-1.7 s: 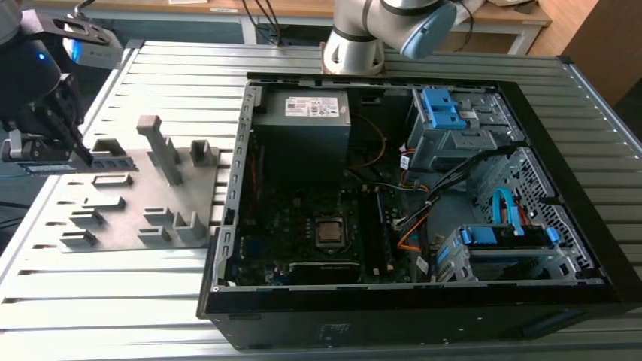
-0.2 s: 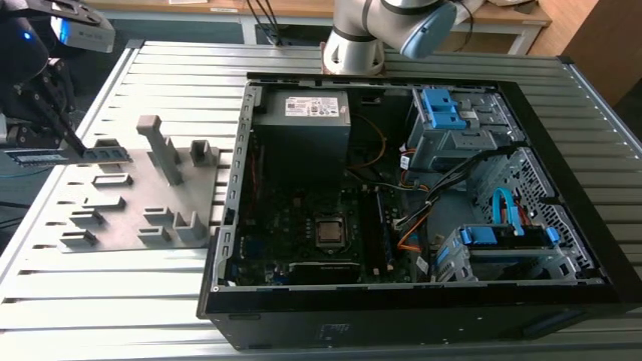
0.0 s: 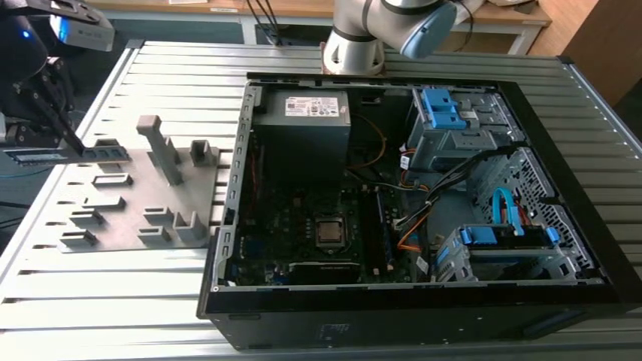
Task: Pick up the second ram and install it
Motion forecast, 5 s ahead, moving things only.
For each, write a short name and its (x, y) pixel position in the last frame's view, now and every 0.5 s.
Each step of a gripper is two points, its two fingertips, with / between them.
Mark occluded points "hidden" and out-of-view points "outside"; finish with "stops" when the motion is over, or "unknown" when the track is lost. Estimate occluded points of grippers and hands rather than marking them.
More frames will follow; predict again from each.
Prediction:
blue RAM stick: (67, 155) (64, 152) (60, 149) (57, 145) (54, 142) (50, 137) (47, 132) (43, 127) (39, 121) (36, 116) (32, 110)
gripper: (73, 150)/(72, 152) (70, 146)/(70, 148) (68, 143)/(67, 145) (64, 139)/(64, 141) (62, 135)/(61, 137) (58, 131)/(57, 133) (54, 126)/(53, 128) (50, 120)/(49, 122) (46, 115)/(44, 117) (42, 110)/(40, 112) (37, 104)/(36, 106)

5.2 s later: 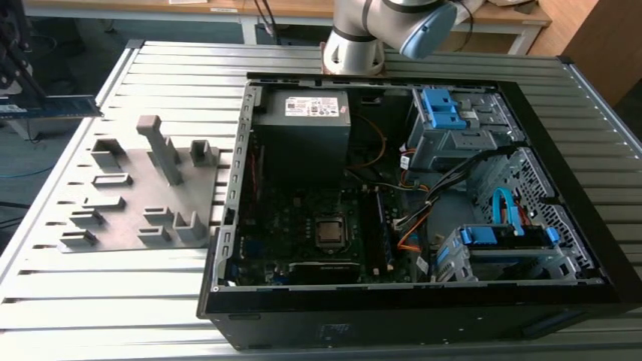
blue RAM stick: (30, 107) (27, 103) (24, 98) (21, 93) (18, 88) (40, 90) (62, 91) (85, 91) (109, 92) (131, 93) (153, 94)
gripper: (35, 102)/(34, 104) (30, 95)/(28, 97) (22, 85)/(21, 87) (19, 80)/(18, 82) (22, 80)/(21, 82) (46, 82)/(45, 84) (70, 83)/(69, 85) (94, 84)/(93, 86) (117, 85)/(117, 87) (140, 86)/(139, 88) (162, 87)/(161, 89)

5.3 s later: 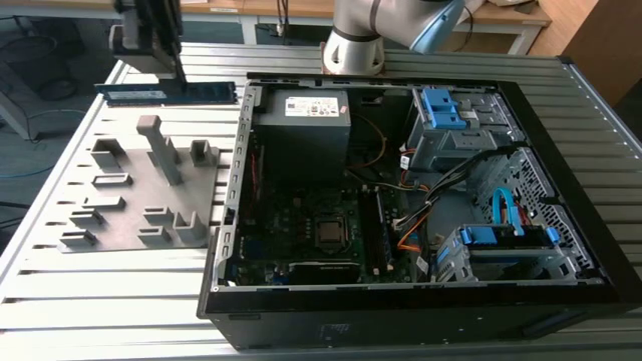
blue RAM stick: (167, 94) (188, 94) (206, 95) (225, 95) (243, 95) (262, 96) (281, 96) (299, 97) (317, 97) (333, 98) (348, 99)
gripper: (174, 88)/(174, 90) (195, 88)/(195, 90) (215, 89)/(215, 91) (233, 89)/(232, 91) (250, 90)/(250, 92) (270, 90)/(270, 92) (291, 91)/(291, 93) (308, 91)/(308, 93) (324, 92)/(325, 94) (344, 92)/(344, 94) (364, 93)/(365, 95)

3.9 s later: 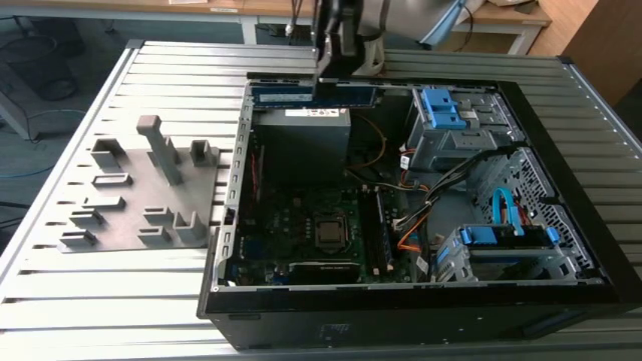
blue RAM stick: (314, 97) (330, 98) (345, 99) (361, 99) (376, 100) (379, 102) (378, 104) (377, 113) (375, 121) (374, 127) (372, 132)
gripper: (321, 92)/(321, 94) (340, 92)/(340, 94) (360, 93)/(361, 95) (380, 94)/(381, 96) (386, 95)/(387, 97) (385, 92)/(386, 94) (385, 96)/(385, 98) (384, 107)/(385, 109) (383, 116)/(383, 118) (381, 122)/(382, 124) (380, 128)/(380, 130)

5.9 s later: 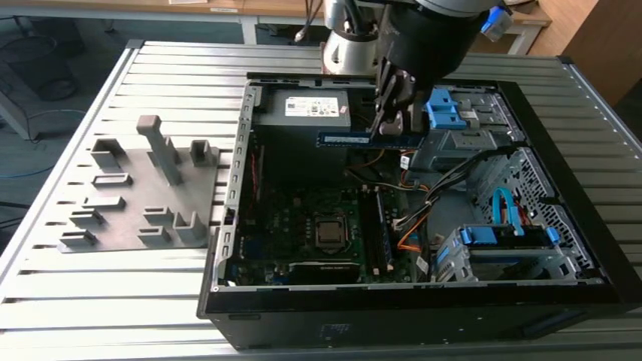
blue RAM stick: (369, 140) (369, 144) (367, 147) (367, 150) (366, 154) (364, 157) (364, 159) (363, 161) (362, 164) stops
gripper: (378, 136)/(378, 138) (377, 139)/(377, 141) (376, 142)/(376, 144) (376, 145)/(376, 147) (375, 148)/(375, 150) (374, 151)/(374, 153) (373, 154)/(373, 156) (373, 157)/(373, 158) (372, 159)/(372, 161) (371, 162)/(372, 164) (371, 164)/(371, 166)

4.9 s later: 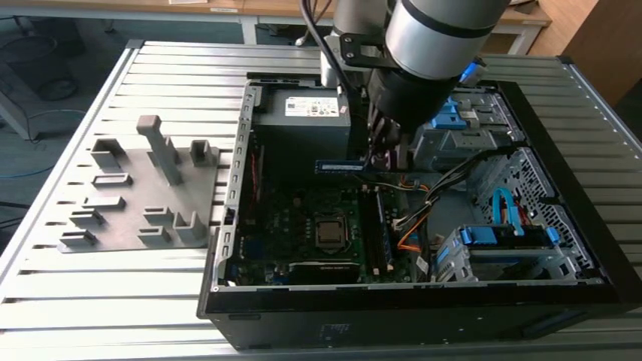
blue RAM stick: (361, 168) (361, 171) (360, 173) (360, 175) (359, 177) (358, 180) (357, 183) (357, 185) (355, 188) (351, 193) (348, 197)
gripper: (371, 164)/(371, 166) (370, 166)/(370, 168) (369, 169)/(370, 170) (369, 171)/(369, 173) (368, 173)/(368, 175) (368, 176)/(368, 178) (367, 178)/(367, 180) (366, 180)/(367, 182) (366, 184)/(366, 185) (363, 187)/(363, 188) (356, 192)/(357, 194)

